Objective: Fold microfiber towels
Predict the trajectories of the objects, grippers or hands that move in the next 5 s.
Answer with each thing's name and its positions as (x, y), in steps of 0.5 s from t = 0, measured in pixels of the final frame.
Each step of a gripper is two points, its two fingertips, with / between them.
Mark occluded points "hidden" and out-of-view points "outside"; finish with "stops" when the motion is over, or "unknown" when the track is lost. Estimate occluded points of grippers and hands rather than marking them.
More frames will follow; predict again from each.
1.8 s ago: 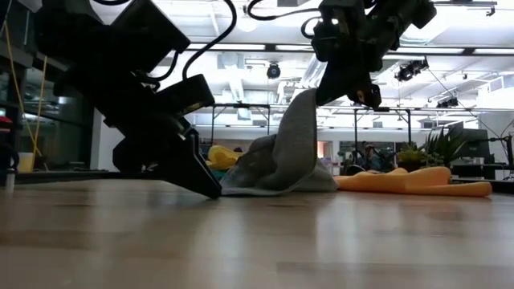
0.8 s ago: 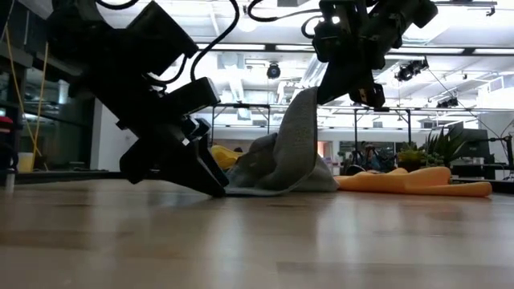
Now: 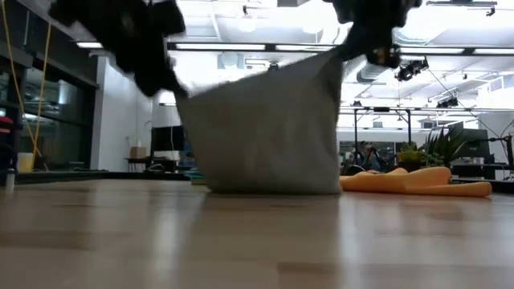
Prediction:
gray microfiber towel: (263, 130) (265, 104) (254, 96) (257, 128) (261, 156) (263, 174) (262, 178) (260, 182) stops
robot's left gripper: (186, 102)/(186, 102) (190, 20)/(190, 20) (182, 18)/(182, 18) (148, 87)/(148, 87) (163, 137)/(163, 137) (182, 144)/(182, 144) (181, 151)/(181, 151) (178, 174)/(178, 174) (184, 165)/(185, 165) (186, 136)/(191, 139) (185, 71)/(188, 55)
robot's right gripper: (341, 60)/(341, 60) (342, 28)/(342, 28) (334, 27)/(334, 27) (367, 76)/(367, 76) (370, 122)/(370, 122) (346, 157)/(346, 157) (341, 173)/(341, 173) (338, 171)/(339, 172) (336, 169)/(350, 176) (329, 156)/(343, 163) (343, 173)/(359, 180)

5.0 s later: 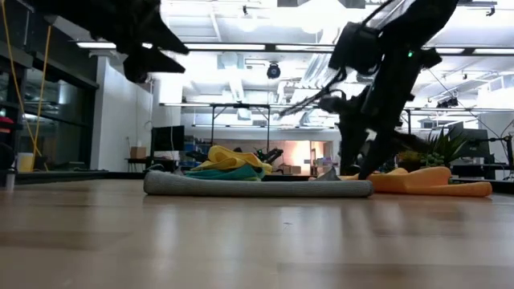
gray microfiber towel: (259, 185) (259, 185) (290, 183) (319, 179) (341, 170) (307, 167) (284, 168) (269, 173) (266, 182) stops
robot's left gripper: (185, 71)/(188, 55) (181, 63)/(185, 45) (181, 65)/(185, 48) (180, 66)/(185, 49) (180, 65)/(186, 49) (180, 66)/(185, 49) (180, 70)/(186, 55) (185, 89)/(192, 76) (188, 92)/(195, 79) (193, 84)/(198, 68) (205, 38)/(209, 21)
robot's right gripper: (343, 173)/(359, 180) (337, 194)/(354, 200) (351, 197)/(352, 198) (391, 146)/(391, 146) (371, 130)/(371, 130) (297, 129)/(297, 129) (270, 147)/(270, 147) (254, 149)/(256, 153) (237, 84)/(245, 113) (326, 148)/(352, 163) (304, 183)/(333, 199)

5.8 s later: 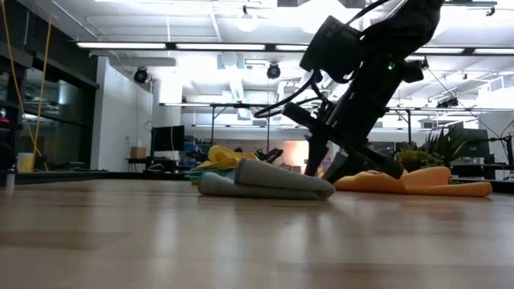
gray microfiber towel: (267, 181) (257, 164) (248, 154) (238, 148) (231, 151) (235, 157) stops
robot's right gripper: (303, 190)/(312, 195) (278, 154)/(278, 154) (257, 113)/(257, 113) (243, 125)/(243, 125) (242, 146)/(242, 146) (243, 154)/(244, 154) (245, 140)/(251, 137) (261, 126)/(268, 129) (320, 119)/(330, 124) (325, 114)/(336, 124) outside

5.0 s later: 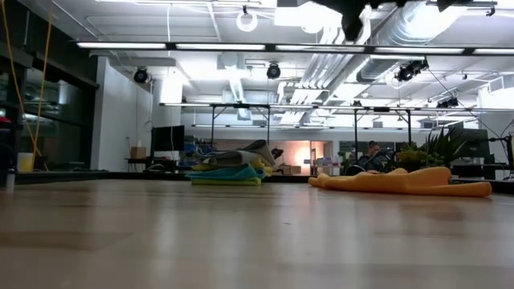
orange microfiber towel: (401, 183) (401, 183) (401, 183) (395, 183) (357, 185) (321, 187) (321, 187) (321, 187) (321, 187) (307, 177) (271, 152)
robot's left gripper: outside outside outside outside outside outside (230, 97)/(236, 91) (260, 163)/(271, 164) (256, 183)/(265, 187) (263, 155)/(263, 155) (251, 59)/(251, 59)
robot's right gripper: outside outside (337, 28)/(337, 28) (369, 175)/(369, 175) (323, 193)/(323, 193) (318, 128)/(318, 128) (364, 107)/(364, 107) (363, 106)/(363, 106) (359, 103)/(359, 103) stops

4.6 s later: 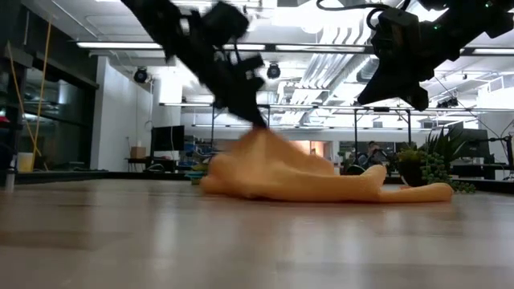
orange microfiber towel: (304, 174) (263, 146) (259, 152) (257, 153) (257, 153) (256, 152) (252, 140) (258, 120) (270, 111) (269, 120) (271, 144)
robot's left gripper: (264, 131)/(264, 131) (250, 54)/(250, 54) (237, 79)/(237, 79) (236, 75)/(236, 75) (238, 74)/(238, 74) (238, 79)/(238, 79) (220, 39)/(220, 39) (194, 29)/(194, 29) (193, 27)/(193, 27) (186, 46)/(186, 46) (161, 86)/(161, 86)
robot's right gripper: (359, 103)/(359, 103) (356, 103)/(356, 103) (355, 111)/(356, 114) (350, 172)/(368, 179) (348, 186)/(361, 190) (354, 188)/(356, 189) (339, 138)/(339, 138) (348, 52)/(348, 52) (362, 27)/(362, 27) (367, 50)/(367, 50) (387, 67)/(387, 67)

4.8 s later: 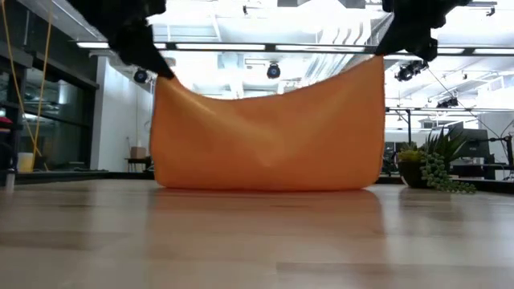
orange microfiber towel: (268, 136) (275, 156) (268, 164) (261, 172) (264, 175) (266, 178) (267, 181) (267, 185) (267, 186) (267, 186) (293, 186)
robot's left gripper: (174, 77)/(174, 77) (141, 107)/(141, 107) (162, 126)/(162, 126) (162, 135)/(162, 135) (173, 156)/(173, 156) (172, 155)/(172, 155) (164, 153)/(170, 156) (177, 113)/(185, 109) (211, 15)/outside (211, 14)/outside (211, 19)/outside
robot's right gripper: (375, 56)/(375, 56) (405, 102)/(405, 102) (381, 138)/(381, 138) (375, 162)/(375, 162) (373, 163)/(373, 163) (371, 162)/(371, 162) (365, 161)/(376, 161) (393, 159)/(414, 161) (366, 174)/(391, 185) (363, 192)/(387, 195) (372, 201)/(380, 201)

